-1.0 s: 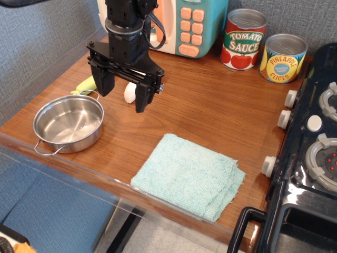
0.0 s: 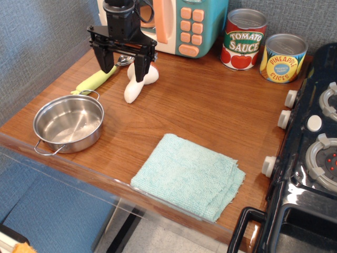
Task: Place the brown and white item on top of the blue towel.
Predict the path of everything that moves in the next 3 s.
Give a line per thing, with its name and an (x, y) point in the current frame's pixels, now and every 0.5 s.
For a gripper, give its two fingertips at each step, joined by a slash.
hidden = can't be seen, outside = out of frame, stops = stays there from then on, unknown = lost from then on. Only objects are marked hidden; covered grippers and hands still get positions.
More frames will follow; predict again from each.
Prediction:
brown and white toy mushroom: (141, 81) (141, 81) (141, 82) (153, 67) (183, 124) (187, 146) (181, 160)
black robot gripper: (107, 72)/(140, 81) (116, 84)/(142, 90) (125, 100)/(142, 103) (137, 87)/(152, 91) (157, 149)/(173, 157) (161, 163)/(180, 173) (153, 155)/(191, 176)

